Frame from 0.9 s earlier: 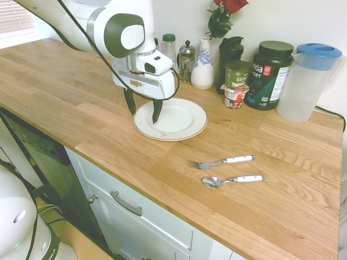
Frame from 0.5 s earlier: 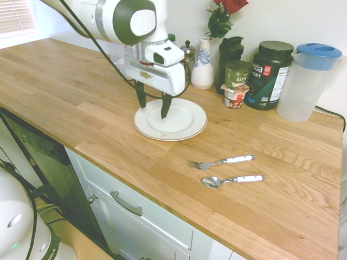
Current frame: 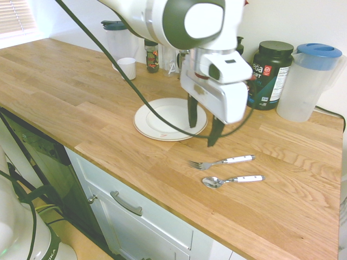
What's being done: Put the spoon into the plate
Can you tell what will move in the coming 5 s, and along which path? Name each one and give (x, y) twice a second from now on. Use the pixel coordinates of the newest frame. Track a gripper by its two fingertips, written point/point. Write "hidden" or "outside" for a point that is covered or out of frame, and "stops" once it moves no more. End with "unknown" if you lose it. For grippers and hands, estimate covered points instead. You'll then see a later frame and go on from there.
white-handled spoon: (232, 180) (232, 180) (232, 180) (232, 180) (232, 180) (233, 182) (234, 180) (232, 140) (185, 95) (178, 103) (171, 111)
gripper: (206, 138)/(189, 122) (244, 177)/(230, 153) (255, 195)/(243, 170) (254, 196)/(243, 171) (252, 193)/(244, 175) (250, 185)/(248, 179) (250, 180)/(250, 179) (249, 132)/(249, 131) (199, 89)/(198, 88) (186, 102)/(186, 102) (178, 108)/(178, 107)

